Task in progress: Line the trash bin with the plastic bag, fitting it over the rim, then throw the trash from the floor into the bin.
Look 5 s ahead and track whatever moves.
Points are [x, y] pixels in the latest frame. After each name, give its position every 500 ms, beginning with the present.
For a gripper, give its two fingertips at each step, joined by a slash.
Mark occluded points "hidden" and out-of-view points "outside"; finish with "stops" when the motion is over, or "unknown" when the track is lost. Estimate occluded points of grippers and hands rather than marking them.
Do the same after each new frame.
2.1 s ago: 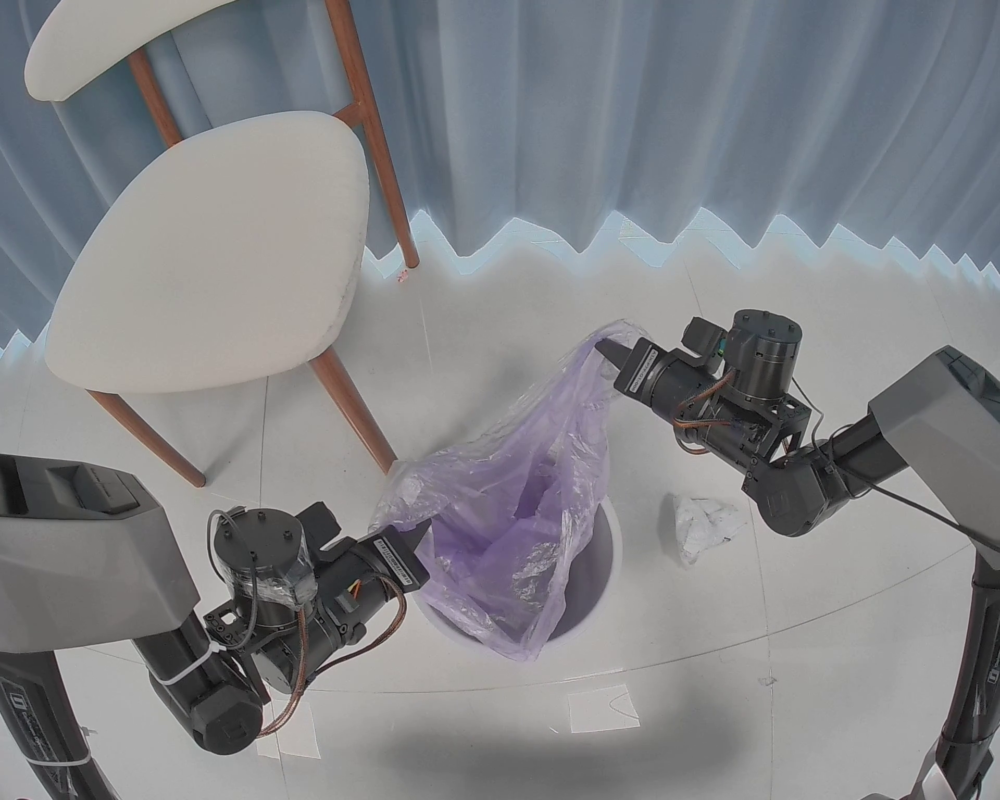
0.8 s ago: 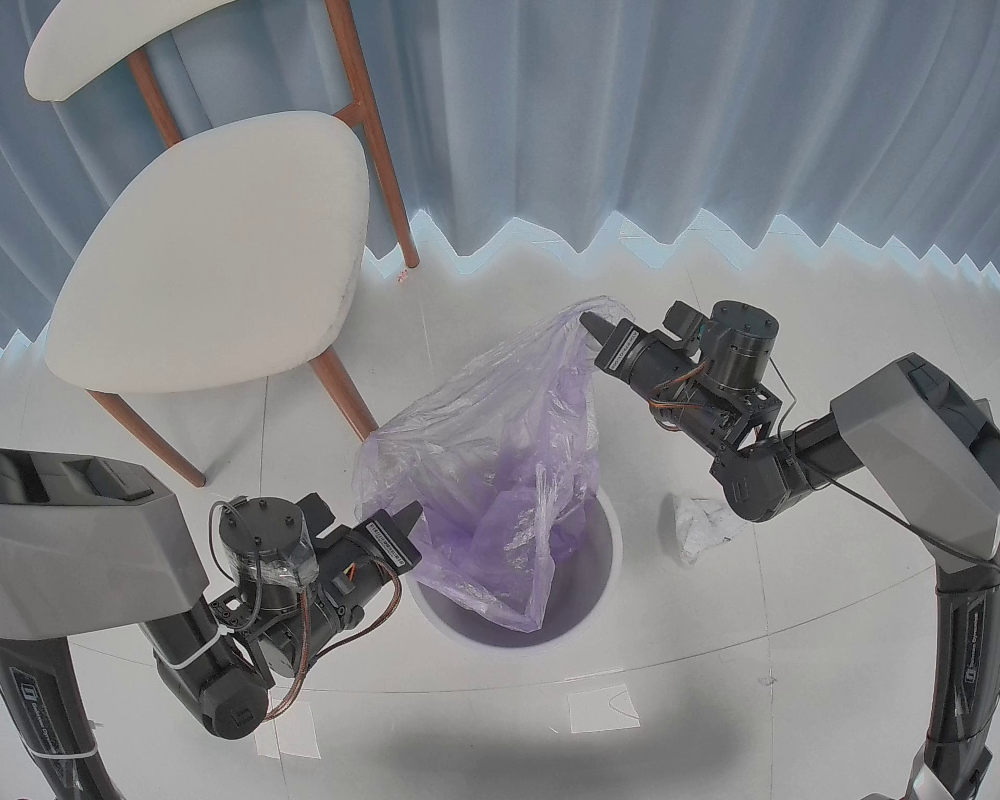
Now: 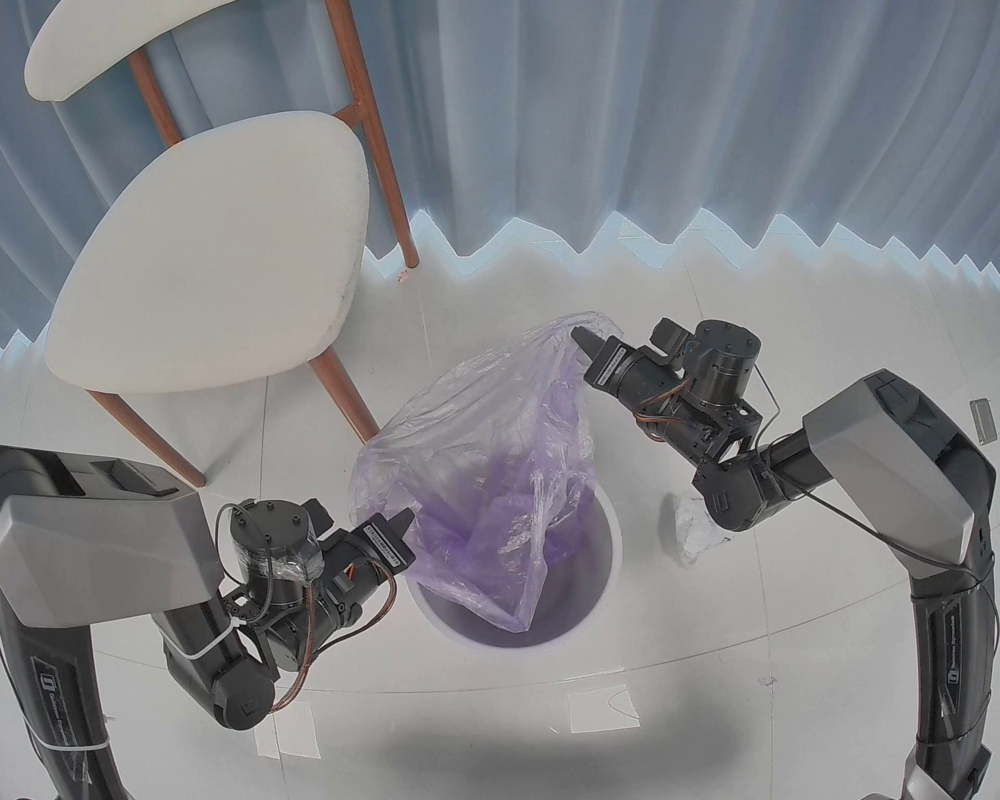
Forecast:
purple plastic bag: [489, 472] [495, 473] [511, 490] [518, 506] [520, 511] [525, 510] [530, 517] [536, 523] [540, 517] [545, 510] [548, 506]
robot's left gripper: [406, 516]/[409, 515] [408, 523]/[411, 521] [411, 525]/[414, 524] [409, 524]/[412, 523] [410, 525]/[413, 523] [409, 528]/[411, 527] [424, 542]/[427, 541] [426, 546]/[429, 545] [419, 544]/[422, 543] [410, 542]/[413, 541] [408, 530]/[411, 528]
robot's right gripper: [578, 337]/[581, 338] [563, 314]/[605, 339] [554, 442]/[609, 456] [547, 474]/[604, 485] [557, 495]/[579, 501] [610, 478]/[613, 479] [607, 472]/[610, 473] [595, 490]/[598, 491] [606, 491]/[609, 492] [637, 467]/[639, 468] [661, 464]/[663, 466]

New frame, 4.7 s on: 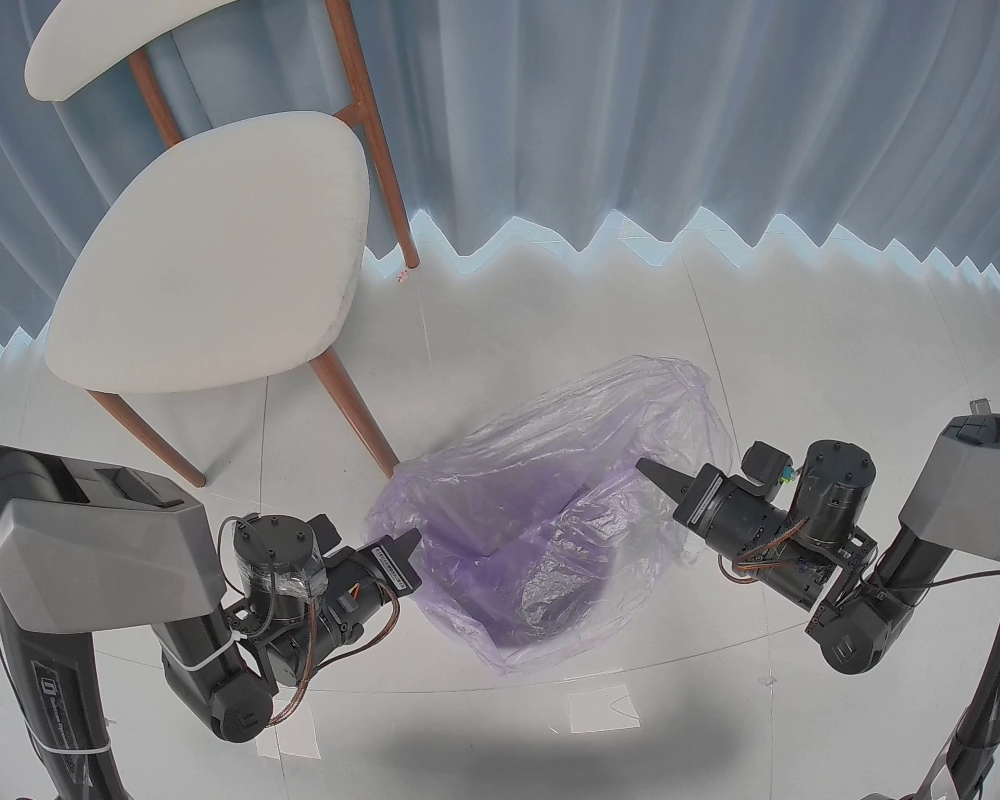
purple plastic bag: [548, 509] [548, 503] [546, 487] [542, 481] [539, 478] [543, 473] [558, 466] stops
robot's left gripper: [414, 537]/[417, 535] [404, 523]/[407, 522] [412, 533]/[415, 531] [427, 533]/[429, 531] [460, 546]/[462, 544] [469, 551]/[471, 549] [479, 553]/[481, 551] [481, 556]/[483, 554] [478, 557]/[481, 555] [477, 564]/[479, 562] [469, 563]/[472, 561]
robot's right gripper: [645, 468]/[647, 469] [659, 458]/[661, 460] [669, 414]/[671, 416] [660, 396]/[662, 398] [636, 381]/[638, 383] [624, 365]/[662, 409] [621, 533]/[668, 569] [582, 549]/[634, 580] [555, 530]/[610, 562] [546, 521]/[601, 554] [582, 550]/[585, 552]

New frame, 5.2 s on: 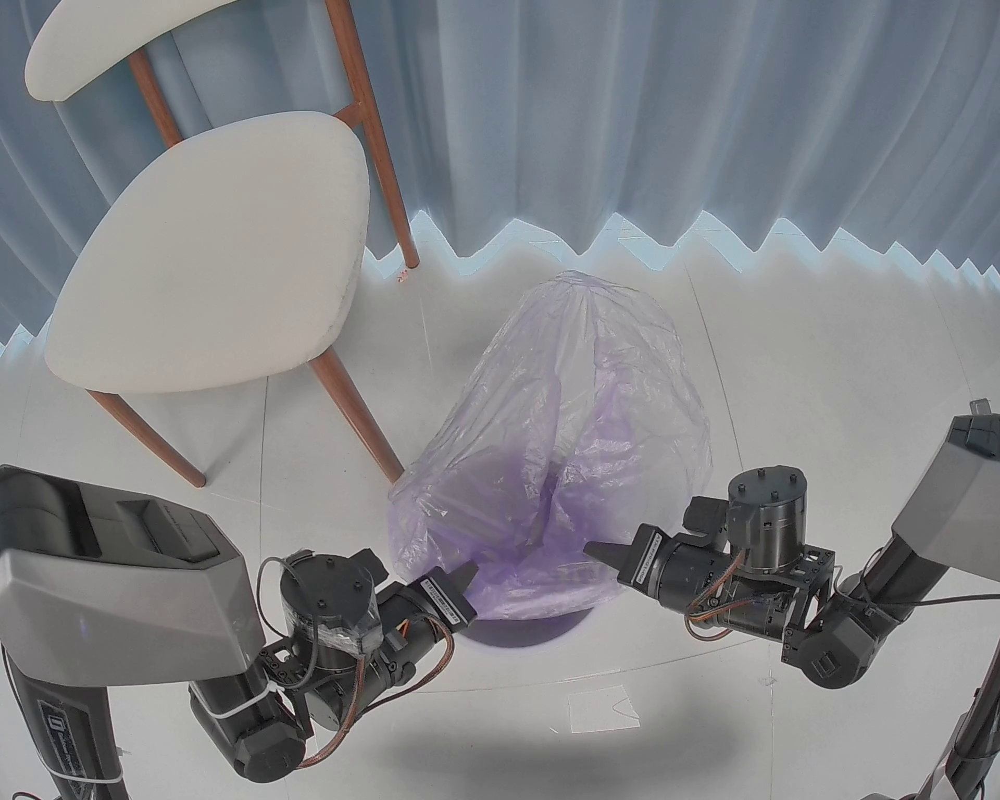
purple plastic bag: [556, 461] [556, 474] [556, 488] [550, 492] [546, 461] [541, 447] [528, 493] [517, 551] [520, 578] [523, 605] [525, 592]
robot's left gripper: [470, 570]/[474, 567] [424, 573]/[490, 546] [410, 558]/[475, 530] [435, 546]/[444, 542] [435, 537]/[438, 535] [421, 527]/[423, 524] [391, 598]/[394, 596] [385, 657]/[388, 656] [393, 668]/[396, 668] [403, 657]/[406, 656] [378, 653]/[429, 643]
robot's right gripper: [591, 552]/[594, 554] [598, 558]/[601, 558] [605, 595]/[608, 595] [610, 601]/[613, 601] [643, 498]/[646, 499] [649, 455]/[651, 457] [641, 555]/[644, 556] [623, 635]/[626, 635] [630, 647]/[633, 646] [639, 632]/[642, 632] [621, 628]/[665, 629]

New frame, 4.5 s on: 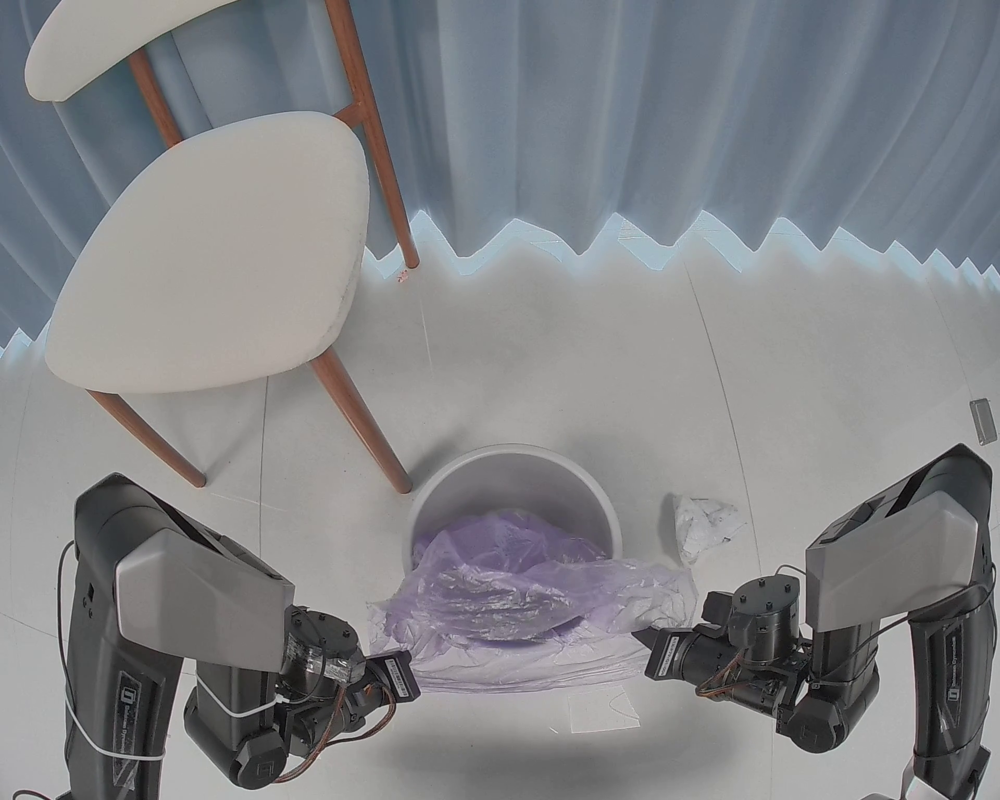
purple plastic bag: [523, 605] [525, 592] [526, 579] [524, 575] [523, 575] [523, 575] [523, 575] [523, 575] [524, 575] [526, 575] [527, 567]
robot's left gripper: [403, 657]/[406, 656] [378, 653]/[429, 643] [330, 626]/[400, 608] [303, 567]/[351, 533] [354, 596]/[361, 581] [355, 660]/[402, 688] [319, 622]/[390, 678] [356, 556]/[430, 584] [375, 515]/[449, 534] [403, 531]/[410, 532] [403, 514]/[407, 514]
robot's right gripper: [639, 632]/[642, 632] [621, 628]/[665, 629] [623, 624]/[680, 622] [654, 610]/[709, 595] [672, 617]/[730, 581] [667, 530]/[727, 498] [629, 525]/[685, 484] [605, 521]/[657, 474] [594, 519]/[645, 474] [623, 495]/[640, 485] [651, 465]/[653, 465]

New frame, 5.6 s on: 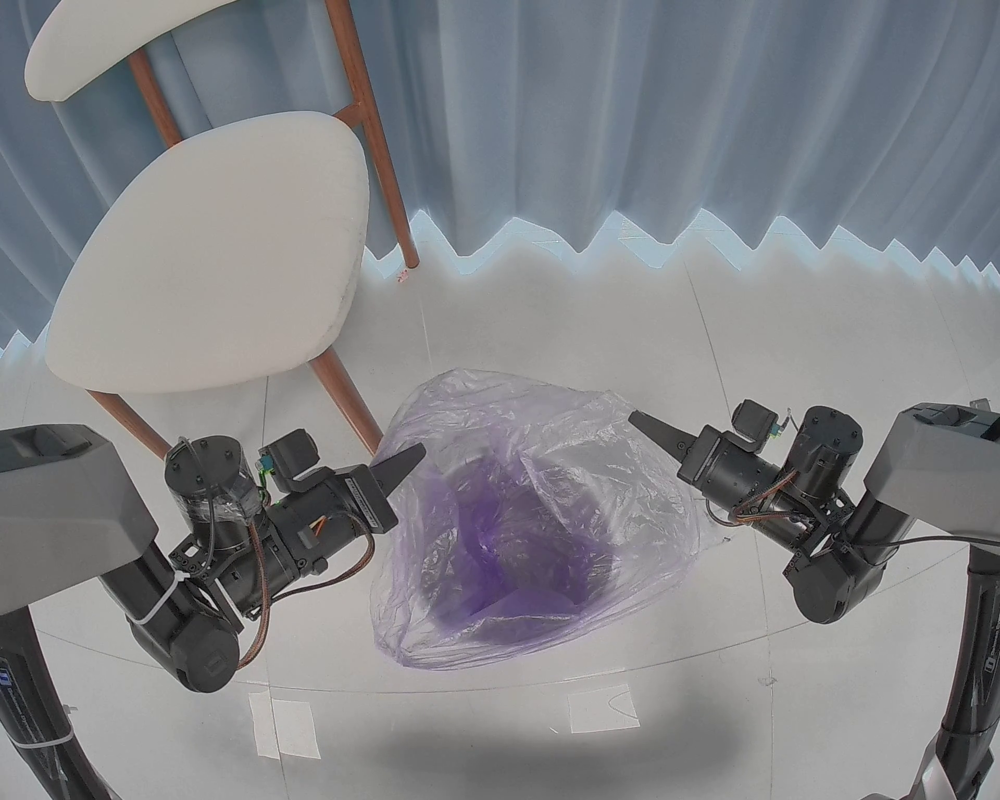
purple plastic bag: [527, 516] [530, 509] [526, 503] [522, 498] [519, 509] [516, 520] [512, 531] stops
robot's left gripper: [419, 452]/[422, 452] [424, 459]/[427, 458] [403, 437]/[406, 436] [405, 436]/[407, 434] [401, 452]/[403, 449] [406, 472]/[408, 470] [402, 489]/[404, 487] [403, 504]/[404, 502] [400, 509]/[403, 505] [385, 536]/[412, 492] [364, 522]/[391, 475]
robot's right gripper: [635, 422]/[637, 423] [646, 394]/[647, 396] [647, 376]/[648, 378] [639, 381]/[640, 384] [632, 392]/[634, 394] [627, 412]/[628, 414] [629, 424]/[630, 426] [630, 436]/[632, 438] [630, 441]/[632, 445] [621, 427]/[646, 464] [634, 424]/[658, 463]

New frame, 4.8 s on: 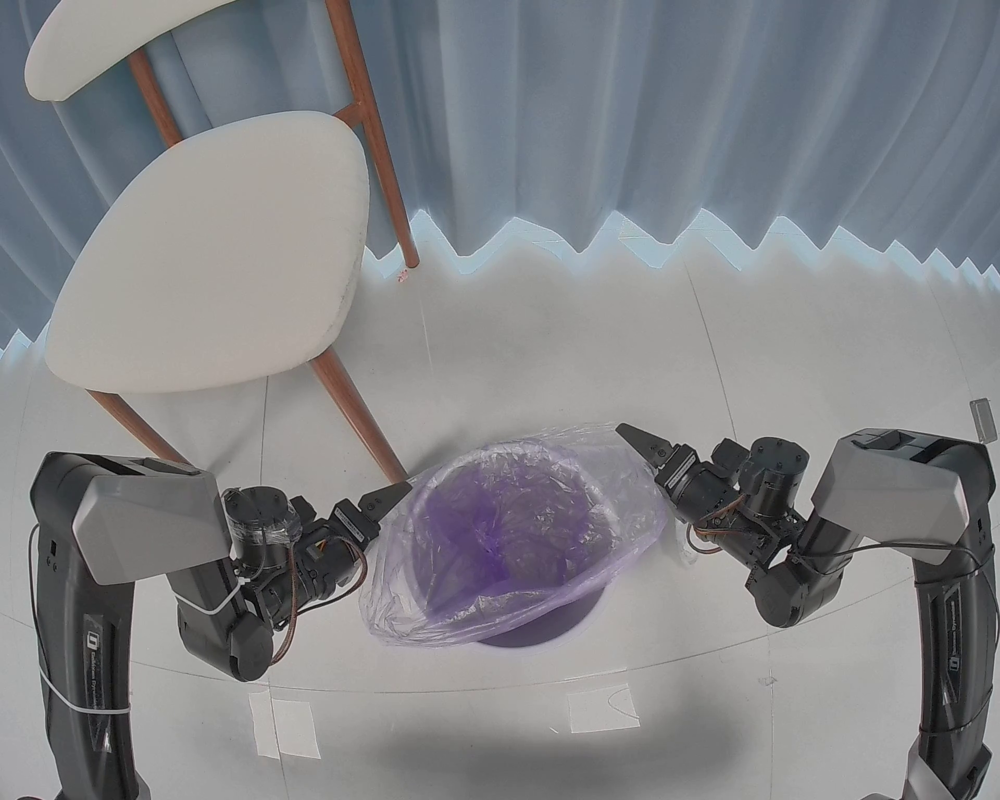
purple plastic bag: [511, 536] [511, 535] [508, 503] [506, 475] [506, 467] [506, 467] [506, 467] [507, 472] [509, 478] [509, 488] [509, 508]
robot's left gripper: [379, 533]/[406, 489] [350, 501]/[375, 452] [345, 489]/[369, 437] [366, 518]/[393, 469] [384, 576]/[417, 532] [429, 613]/[463, 565] [430, 586]/[460, 531] [434, 563]/[444, 544] [436, 558]/[437, 556] [436, 593]/[437, 590] [436, 648]/[439, 646]
robot's right gripper: [623, 432]/[648, 470] [651, 408]/[679, 445] [637, 424]/[674, 461] [623, 441]/[662, 476] [596, 463]/[634, 510] [570, 479]/[611, 527] [561, 477]/[599, 529] [570, 480]/[597, 519] [596, 516]/[599, 519] [596, 565]/[599, 566] [596, 617]/[599, 618]

